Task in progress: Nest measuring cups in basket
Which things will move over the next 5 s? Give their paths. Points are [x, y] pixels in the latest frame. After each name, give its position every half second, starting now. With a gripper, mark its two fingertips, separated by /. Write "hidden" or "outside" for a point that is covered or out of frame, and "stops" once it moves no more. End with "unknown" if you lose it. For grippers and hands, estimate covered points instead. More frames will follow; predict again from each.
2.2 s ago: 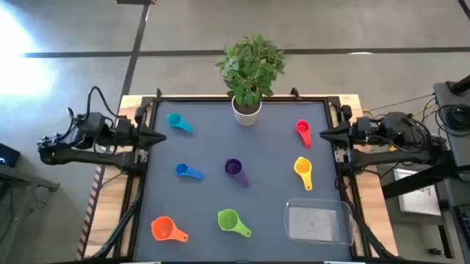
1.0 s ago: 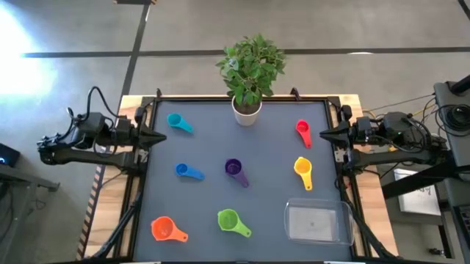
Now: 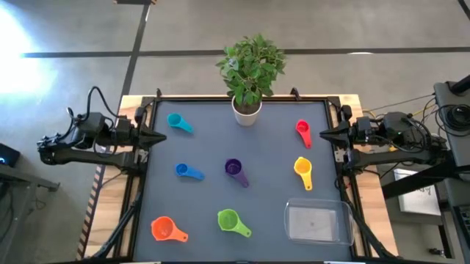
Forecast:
robot's right gripper: [306, 139]/[306, 138] [306, 139]/[306, 138] [306, 139]/[306, 138] [306, 139]/[306, 138] [306, 136]/[306, 135] [293, 127]/[293, 126] [275, 135]/[275, 134] [256, 149]/[256, 148] [251, 169]/[251, 168] [248, 194]/[246, 184] [240, 209]/[237, 198]

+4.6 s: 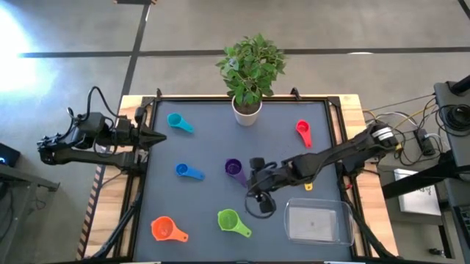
robot's right gripper: [246, 197]/[244, 187] [239, 211]/[236, 201] [238, 215]/[235, 205] [240, 220]/[237, 210] [238, 221]/[236, 211] [237, 222]/[234, 211] [232, 216]/[231, 206] [229, 212]/[229, 202] [230, 211]/[230, 202] [231, 213]/[230, 204] [228, 209]/[228, 208]

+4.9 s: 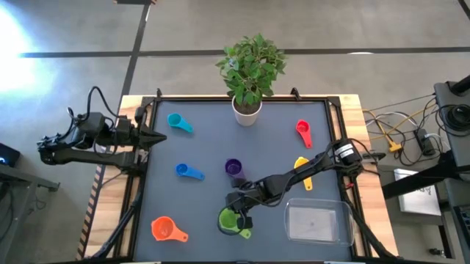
green measuring cup: [234, 222] [233, 222] [233, 222] [233, 222] [233, 222] [236, 220] [234, 219] [228, 218] [224, 214] [220, 206] [217, 198]
robot's left gripper: [167, 138]/[167, 138] [167, 138]/[167, 138] [167, 138]/[167, 138] [167, 138]/[167, 138] [167, 138]/[167, 138] [167, 138]/[167, 138] [167, 138]/[167, 138] [167, 138]/[167, 138] [167, 138]/[167, 138] [180, 141]/[180, 141] [176, 141]/[176, 141]
robot's right gripper: [228, 209]/[228, 208] [228, 213]/[227, 206] [231, 211]/[230, 205] [232, 213]/[231, 207] [232, 215]/[232, 207] [232, 212]/[232, 206] [228, 209]/[228, 209] [219, 208]/[219, 208] [215, 203]/[215, 203] [212, 195]/[212, 195] [212, 189]/[212, 189]

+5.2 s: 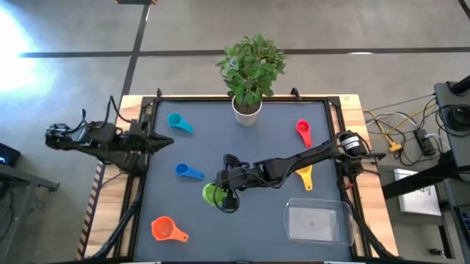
green measuring cup: [217, 194] [217, 180] [218, 166] [218, 152] stops
robot's left gripper: [174, 143]/[174, 143] [176, 159]/[176, 159] [183, 161]/[185, 167] [188, 154]/[196, 165] [193, 154]/[202, 164] [197, 149]/[206, 159] [200, 145]/[209, 155] [203, 144]/[212, 154] [208, 143]/[217, 151] [209, 144]/[214, 148] [210, 145]/[210, 145]
robot's right gripper: [211, 182]/[211, 182] [217, 152]/[217, 152] [221, 144]/[221, 144] stops

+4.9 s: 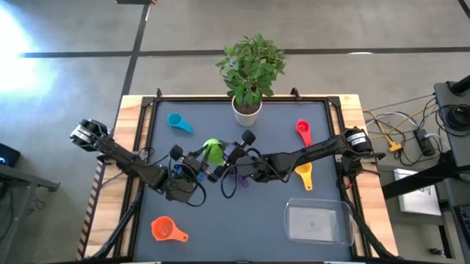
green measuring cup: [216, 153] [214, 156] [206, 168] [198, 185] [185, 207] [170, 229] [163, 238] [163, 236] [163, 231] stops
robot's left gripper: [210, 145]/[211, 146] [210, 147]/[210, 147] [196, 155]/[196, 155] [196, 174]/[196, 174] [180, 194]/[180, 194] [169, 217]/[169, 218] [162, 222]/[162, 222] [163, 221]/[163, 221] [160, 217]/[160, 217] stops
robot's right gripper: [219, 142]/[219, 142] [216, 149]/[219, 144] [217, 161]/[224, 148] [221, 168]/[226, 155] stops

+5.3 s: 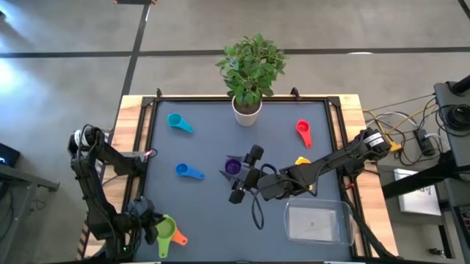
robot's left gripper: [162, 219]/[162, 220] [159, 217]/[162, 222] [157, 217]/[160, 225] [152, 218]/[156, 226] [149, 221]/[154, 229] [144, 232]/[148, 241] [150, 240]/[155, 249] [154, 238]/[159, 247] [158, 239]/[159, 250] [165, 242]/[163, 252] [169, 248]/[168, 258]
robot's right gripper: [221, 170]/[226, 157] [220, 172]/[225, 158] [219, 172]/[225, 158] [219, 172]/[225, 158] [219, 172]/[225, 158] [219, 172]/[225, 159] [219, 174]/[224, 160] [219, 176]/[224, 162] [220, 180]/[224, 166] [220, 181]/[225, 167] [219, 187]/[222, 172]

